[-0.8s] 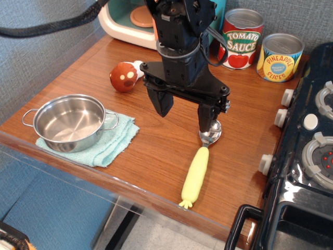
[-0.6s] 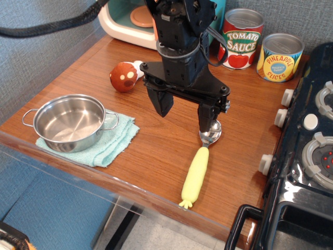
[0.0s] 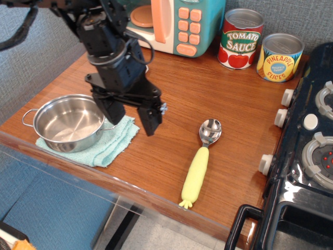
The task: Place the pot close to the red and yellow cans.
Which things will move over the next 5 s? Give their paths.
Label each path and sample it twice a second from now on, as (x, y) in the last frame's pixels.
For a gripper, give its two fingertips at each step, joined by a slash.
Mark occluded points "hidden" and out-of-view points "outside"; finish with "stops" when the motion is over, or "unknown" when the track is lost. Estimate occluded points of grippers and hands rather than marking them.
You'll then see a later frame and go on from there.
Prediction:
small steel pot: (70, 123) (70, 123) (70, 123) (70, 123) (82, 111) (112, 99) (177, 99) (206, 87) (225, 82) (228, 86) (229, 88)
black robot gripper: (115, 124)/(150, 135) (80, 117)/(113, 131) (71, 130)/(103, 147) (77, 140)/(96, 153) (98, 122)/(109, 131) (135, 104)/(142, 112) (201, 106)/(207, 113) (229, 93)/(236, 99) (246, 90)/(258, 98) (235, 89)/(261, 99) (216, 78)/(258, 88)

